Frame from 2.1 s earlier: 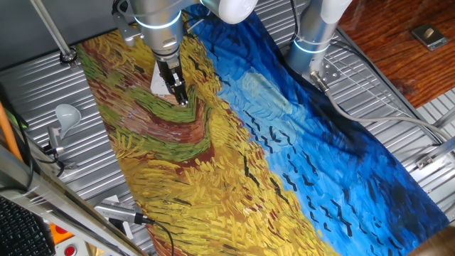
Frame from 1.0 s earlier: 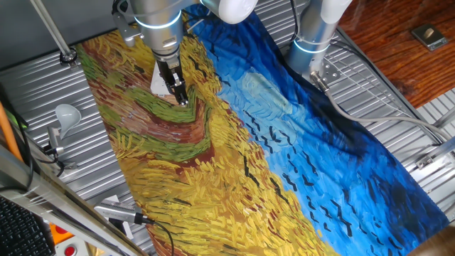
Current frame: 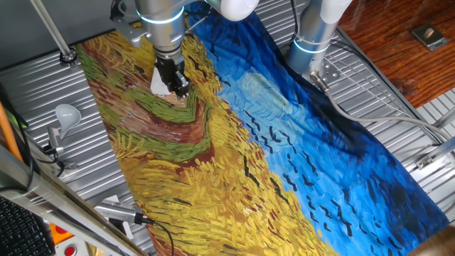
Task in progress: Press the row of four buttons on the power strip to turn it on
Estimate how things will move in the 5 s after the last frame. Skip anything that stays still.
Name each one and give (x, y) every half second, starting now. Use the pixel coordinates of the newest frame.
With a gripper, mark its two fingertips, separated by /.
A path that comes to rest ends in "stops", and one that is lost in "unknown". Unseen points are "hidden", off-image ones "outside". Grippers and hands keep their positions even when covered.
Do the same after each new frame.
left gripper: (173, 93)/(186, 98) (174, 93)/(187, 91) (174, 90)/(188, 85) (170, 82)/(187, 81) (167, 73)/(186, 77) (172, 64)/(190, 71) (169, 56)/(192, 61) (168, 53)/(192, 58) (169, 50)/(193, 54) (167, 48)/(191, 51) (167, 48)/(190, 50)

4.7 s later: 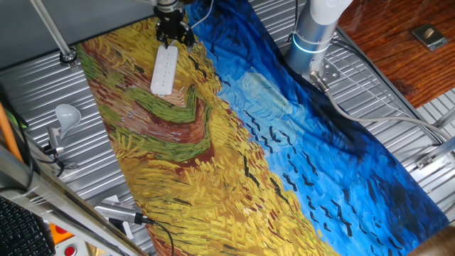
left gripper: (166, 48)/(190, 50) (167, 48)/(191, 50) (167, 48)/(191, 50) (165, 48)/(188, 49) (161, 49)/(185, 50) (160, 50)/(184, 52) (159, 53)/(183, 54) (158, 53)/(185, 55) (160, 54)/(187, 56) stops

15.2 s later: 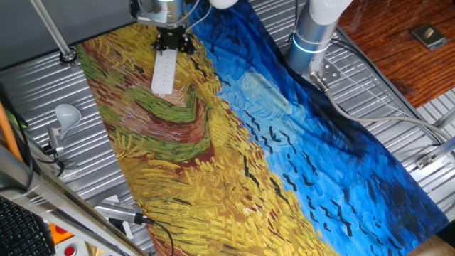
left gripper: (161, 55)/(191, 57) (156, 60)/(186, 63) (156, 62)/(186, 64) (158, 63)/(188, 65) (160, 64)/(189, 66) stops

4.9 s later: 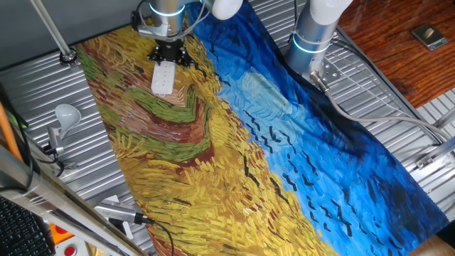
right gripper: outside outside outside outside (446, 12)/(451, 16) (441, 12)/(449, 16) (446, 17)/(452, 21) (443, 25)/(449, 28) (427, 35)/(433, 38) stops

